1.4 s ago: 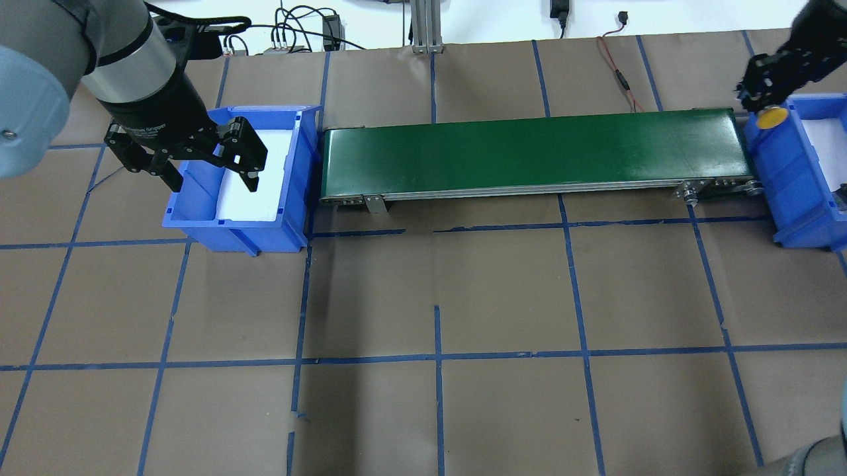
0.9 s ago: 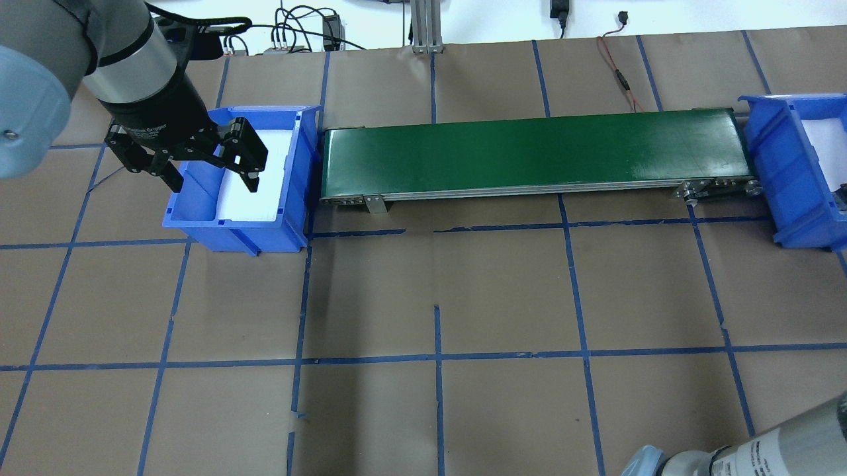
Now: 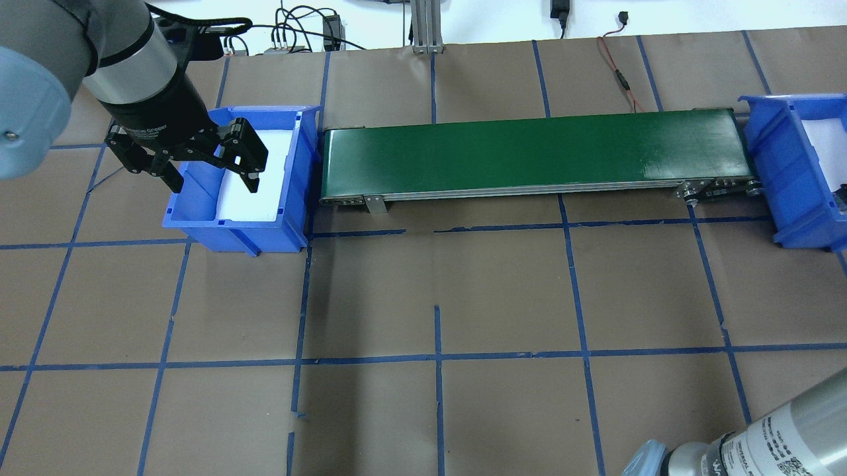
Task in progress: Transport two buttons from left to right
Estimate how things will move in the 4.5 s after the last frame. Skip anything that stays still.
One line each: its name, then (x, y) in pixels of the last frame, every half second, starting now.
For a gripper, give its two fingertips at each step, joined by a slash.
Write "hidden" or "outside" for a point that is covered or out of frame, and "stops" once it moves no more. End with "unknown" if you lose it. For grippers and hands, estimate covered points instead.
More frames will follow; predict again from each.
robot's right gripper: outside outside (834, 133)/outside (827, 130)/outside (843, 107)/outside (824, 84)/outside (763, 84)/(830, 74) (670, 105)/(743, 101) (580, 135)/(653, 130) (561, 145)/(632, 140)

